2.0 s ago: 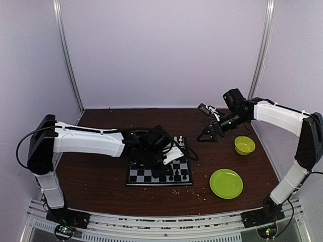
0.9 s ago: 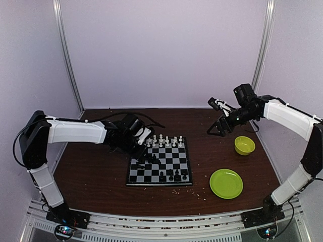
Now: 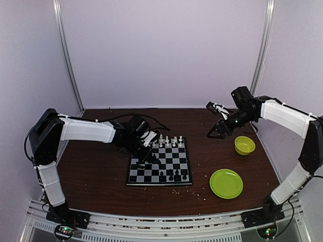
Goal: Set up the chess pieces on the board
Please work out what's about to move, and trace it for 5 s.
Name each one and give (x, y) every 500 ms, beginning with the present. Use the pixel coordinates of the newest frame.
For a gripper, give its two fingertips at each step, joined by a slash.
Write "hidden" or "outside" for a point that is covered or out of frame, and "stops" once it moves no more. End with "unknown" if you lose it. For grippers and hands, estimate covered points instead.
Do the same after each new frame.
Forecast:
black chess bishop: (144, 159) (143, 160) (146, 173) (147, 176) stops
left gripper: (143, 161)/(147, 158) (141, 162)/(145, 159) (143, 174)/(147, 171) (144, 177)/(149, 175) (145, 178)/(149, 175) (143, 179)/(148, 175) (138, 180)/(146, 175) (138, 171)/(146, 166) (136, 159)/(142, 155) (138, 158)/(141, 155) (134, 155)/(138, 152)
right gripper: (207, 136)/(208, 138) (206, 137)/(208, 139) (206, 138)/(207, 140) (206, 138)/(207, 140) (205, 139)/(207, 141) (205, 139)/(207, 141) (205, 139)/(207, 141) (206, 139)/(207, 141) (206, 140)/(207, 142) stops

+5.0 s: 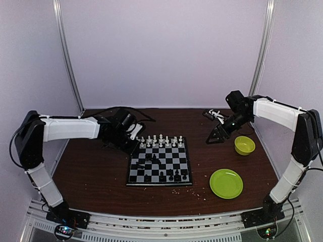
black chess rook: (135, 153) (134, 163) (133, 173) (132, 177) stops
black chess knight: (141, 167) (141, 167) (141, 167) (141, 167) (141, 167) (141, 167) (141, 167) (141, 167) (141, 167) (142, 160) (144, 148)
left gripper: (133, 154)/(137, 152) (132, 164)/(136, 162) (130, 174)/(134, 171) (129, 178)/(133, 175) (131, 175)/(137, 170) (136, 165)/(143, 161) (137, 169)/(143, 165) (138, 169)/(143, 165) (139, 169)/(143, 165) (140, 161)/(143, 158) (142, 149)/(145, 146)
right gripper: (206, 142)/(207, 144) (206, 142)/(207, 144) (205, 143)/(207, 145) (205, 143)/(207, 145) (206, 143)/(207, 145) (206, 143)/(207, 145) (206, 144)/(208, 145) (206, 144)/(208, 146) (206, 144)/(208, 146) (205, 139)/(207, 141) (199, 130)/(201, 132)

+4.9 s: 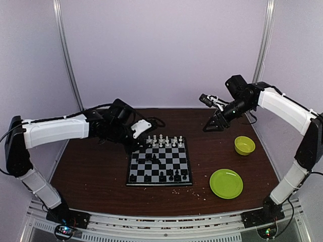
black chess knight: (143, 148) (154, 145) (159, 144) (159, 144) (159, 143) (159, 141) (156, 141) (149, 155) (142, 169) (140, 173) (140, 176)
left gripper: (140, 150)/(143, 147) (152, 147)/(154, 144) (157, 146)/(159, 143) (157, 146)/(159, 143) (157, 146)/(159, 143) (152, 148)/(154, 142) (132, 140)/(135, 134) (102, 114)/(104, 110) stops
right gripper: (203, 130)/(204, 132) (174, 131)/(176, 133) (162, 133)/(166, 136) (157, 137)/(162, 140) (157, 139)/(160, 142) (158, 138)/(160, 140) (155, 139)/(157, 140) (147, 153)/(150, 154) (140, 167)/(143, 168) (139, 170)/(142, 171) (138, 174)/(141, 175)

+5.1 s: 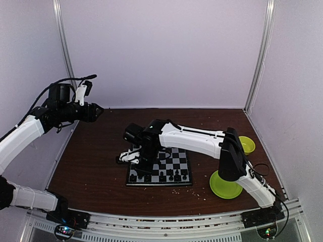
left gripper: (101, 113)/(104, 108) (101, 113)/(104, 108) (102, 113)/(104, 108) (105, 118)/(108, 113) (123, 140)/(128, 135) (133, 157)/(139, 153) (133, 159)/(140, 156) (135, 161)/(141, 158) (136, 162)/(141, 160) (136, 163)/(139, 160) (134, 163)/(138, 161)
right gripper: (138, 174)/(141, 175) (138, 175)/(142, 176) (138, 176)/(142, 177) (149, 156)/(154, 158) (179, 143)/(182, 145) (192, 146)/(194, 148) (190, 147)/(192, 149) (190, 148)/(192, 150) stops

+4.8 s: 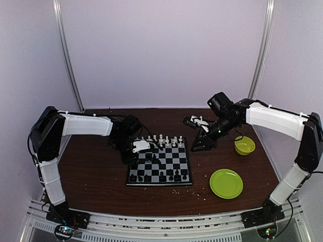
black chess pawn: (136, 162) (136, 161) (146, 153) (155, 145) (161, 140) (161, 140) (161, 140) (161, 141) (164, 140) (161, 158) (161, 167)
left gripper: (134, 163)/(138, 161) (134, 163)/(138, 160) (144, 155)/(146, 152) (153, 147)/(155, 144) (159, 142)/(160, 139) (159, 142)/(160, 139) (159, 142)/(161, 139) (159, 146)/(161, 140) (126, 112)/(131, 103) (108, 106)/(113, 98) (102, 105)/(107, 98)
right gripper: (190, 150)/(192, 152) (190, 149)/(192, 152) (180, 143)/(183, 146) (170, 137)/(173, 140) (162, 134)/(167, 137) (160, 136)/(164, 139) (160, 138)/(163, 139) (161, 139)/(163, 141) (163, 138)/(165, 139) (159, 156)/(162, 157) (159, 165)/(162, 166)

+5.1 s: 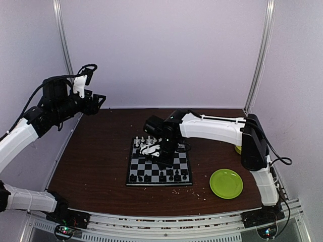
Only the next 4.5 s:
left gripper: (101, 104)/(106, 97) (101, 104)/(106, 97) (102, 104)/(107, 97) (112, 115)/(118, 109) (132, 139)/(140, 135) (140, 155)/(150, 152) (145, 155)/(151, 152) (146, 156)/(151, 154) (146, 151)/(151, 149) (149, 154)/(154, 151)
right gripper: (160, 166)/(163, 167) (160, 170)/(164, 170) (160, 170)/(164, 171) (170, 162)/(175, 163) (191, 148)/(193, 150) (195, 147)/(197, 149) stops

